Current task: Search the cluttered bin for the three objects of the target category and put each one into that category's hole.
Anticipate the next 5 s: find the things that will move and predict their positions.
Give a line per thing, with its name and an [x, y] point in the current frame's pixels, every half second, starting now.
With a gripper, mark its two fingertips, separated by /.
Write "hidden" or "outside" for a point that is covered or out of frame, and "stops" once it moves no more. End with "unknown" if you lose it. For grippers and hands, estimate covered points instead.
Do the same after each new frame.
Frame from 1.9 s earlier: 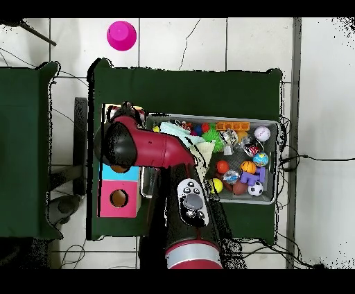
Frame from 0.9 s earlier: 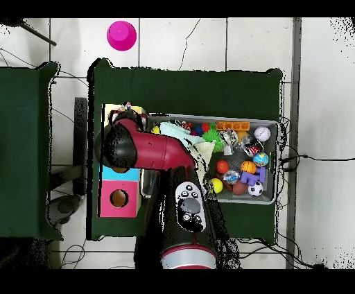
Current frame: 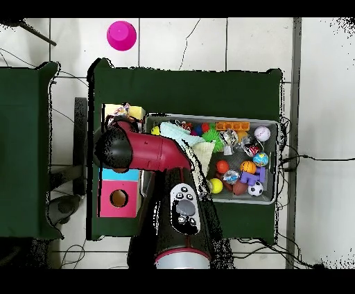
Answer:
crumpled colorful wrapper: [123, 114] [123, 115] [123, 118] [122, 118] [121, 119] [120, 119] [121, 120] [121, 121] [121, 124] stops
gripper: [128, 116]/[128, 116] [129, 118]/[129, 118] [133, 122]/[133, 122] [133, 120]/[133, 120] [129, 122]/[129, 122] [127, 124]/[127, 124] [127, 124]/[127, 124] [128, 126]/[128, 126] [129, 124]/[129, 124] stops

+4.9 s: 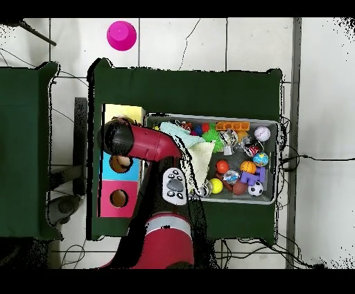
gripper: [129, 122]/[129, 122] [123, 132]/[123, 132] [112, 140]/[112, 140] [112, 130]/[112, 130] [121, 93]/[121, 93] [123, 88]/[123, 88] [124, 90]/[124, 90] [132, 92]/[132, 92] [140, 92]/[140, 92] [143, 93]/[143, 93] [137, 99]/[137, 99]

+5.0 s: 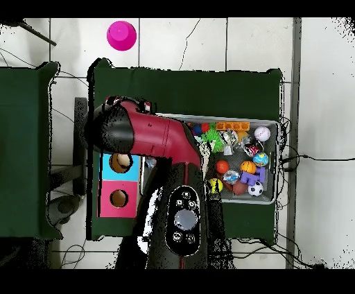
gripper: [137, 99]/[137, 99] [135, 100]/[135, 100] [130, 101]/[130, 101] [117, 109]/[117, 109] [123, 111]/[123, 111] [130, 109]/[130, 109] [130, 110]/[130, 110] [127, 111]/[127, 111] [128, 113]/[128, 113] [129, 116]/[129, 116] [129, 116]/[129, 116]

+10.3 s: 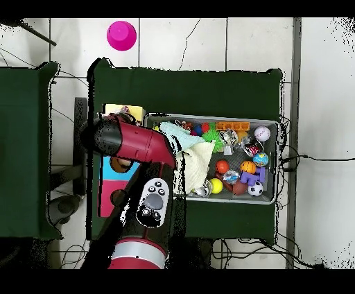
crumpled colorful wrapper: [119, 116] [119, 118] [119, 119] [119, 120] [119, 120] [119, 120] [114, 116] [110, 113] [112, 115] [116, 116] [118, 115]
gripper: [131, 119]/[131, 119] [131, 122]/[131, 122] [130, 128]/[130, 128] [130, 132]/[130, 132] [130, 132]/[130, 132] [129, 133]/[129, 133] [125, 128]/[125, 128] [121, 125]/[121, 125] [121, 129]/[121, 129] [125, 128]/[125, 128] [127, 127]/[127, 127]

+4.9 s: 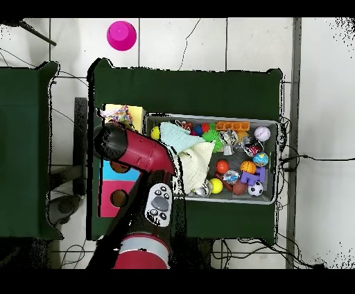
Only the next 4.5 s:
gripper: [127, 127]/[127, 127] [128, 126]/[128, 126] [131, 122]/[131, 122] [133, 118]/[133, 118] [131, 122]/[131, 122] [125, 133]/[125, 133] [130, 139]/[130, 139] [131, 139]/[131, 139] [124, 132]/[124, 132] [123, 127]/[123, 127]

